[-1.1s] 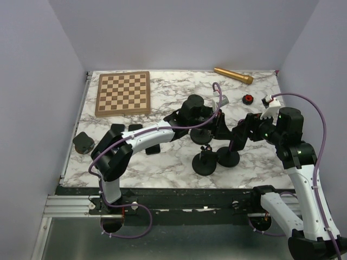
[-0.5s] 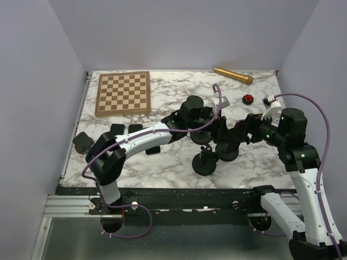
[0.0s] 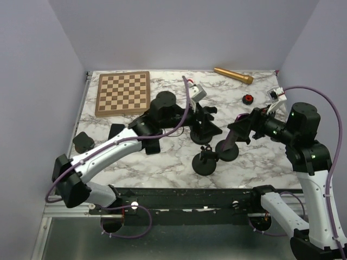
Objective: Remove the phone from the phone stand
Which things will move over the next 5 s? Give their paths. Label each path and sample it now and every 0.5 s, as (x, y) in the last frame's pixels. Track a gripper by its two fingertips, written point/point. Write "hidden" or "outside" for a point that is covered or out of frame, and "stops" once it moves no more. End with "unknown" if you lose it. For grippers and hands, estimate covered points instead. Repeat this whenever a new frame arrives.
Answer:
black phone with purple edge: (234, 133) (220, 123) (164, 141) (163, 138) (167, 137) (170, 142) stops
robot's left gripper: (214, 118)/(222, 130) (122, 89)/(146, 99) (106, 103)/(131, 108) (94, 105)/(120, 106) (100, 104)/(125, 106) (101, 104)/(126, 106) (103, 104)/(127, 106) (103, 104)/(128, 106) (105, 103)/(130, 106) (100, 105)/(125, 106) (71, 115)/(97, 112)
robot's right gripper: (229, 124)/(240, 121) (216, 115)/(225, 114) (156, 133)/(168, 129) (154, 132)/(168, 129) (158, 132)/(172, 129) (162, 137)/(175, 135) (161, 138)/(175, 136) (161, 137)/(176, 134) (162, 125)/(180, 122) (192, 101)/(211, 98) (267, 104)/(281, 104)

